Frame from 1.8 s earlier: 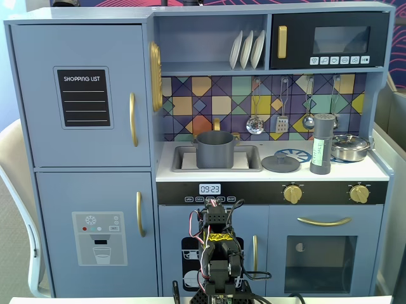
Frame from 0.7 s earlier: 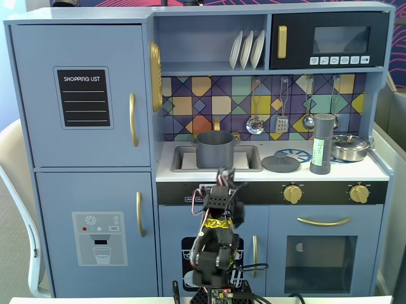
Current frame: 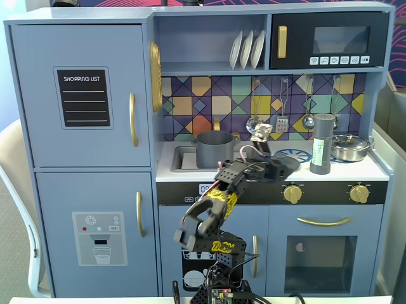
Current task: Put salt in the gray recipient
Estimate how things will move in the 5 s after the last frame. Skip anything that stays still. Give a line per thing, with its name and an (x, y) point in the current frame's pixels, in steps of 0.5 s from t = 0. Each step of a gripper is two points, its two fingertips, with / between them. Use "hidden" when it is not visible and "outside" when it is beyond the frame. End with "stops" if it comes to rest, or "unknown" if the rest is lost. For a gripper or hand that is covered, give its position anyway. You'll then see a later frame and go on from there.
gray salt shaker: (322, 144) (322, 144) (322, 144) (322, 144) (323, 144) (320, 141) (316, 137) (312, 132) (270, 114) (226, 98) (204, 92)
robot gripper: (270, 165)/(293, 169) (285, 153)/(310, 153) (296, 146)/(321, 147) (305, 143)/(331, 144) (313, 141)/(339, 142) (313, 138)/(338, 139) (309, 133)/(333, 134) (305, 128)/(327, 130) (262, 106)/(282, 114) (219, 87)/(235, 102) (201, 78)/(209, 99)

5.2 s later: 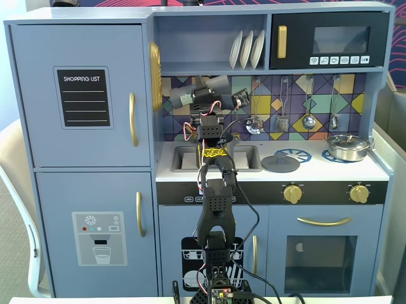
gray salt shaker: (200, 92) (197, 94) (199, 99) (202, 108) (197, 99) (208, 105) (196, 89) (203, 110) (199, 96) (224, 98) (271, 108)
robot gripper: (199, 75)/(203, 99) (203, 81)/(194, 102) (208, 90)/(192, 106) (212, 102)/(195, 117) (207, 90)/(191, 106) (218, 96)/(201, 111) (206, 80)/(189, 97) (212, 103)/(196, 118) (207, 84)/(194, 103) (226, 85)/(226, 106) (266, 98)/(282, 112)

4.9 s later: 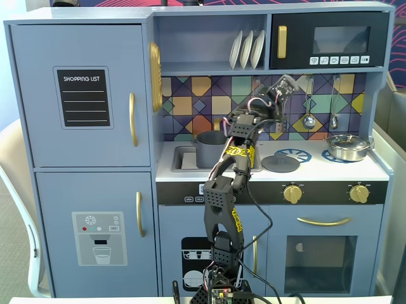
gray salt shaker: (261, 105) (311, 123) (319, 134) (321, 138) (323, 142) stops
robot gripper: (256, 92)/(271, 110) (304, 120)/(326, 122) (313, 129)/(334, 129) (314, 133)/(336, 133) (316, 137)/(338, 138) (316, 140)/(339, 142) (315, 141)/(340, 146) (296, 155)/(320, 160) (232, 167)/(250, 172) (211, 199)/(221, 200) (211, 219)/(216, 219)

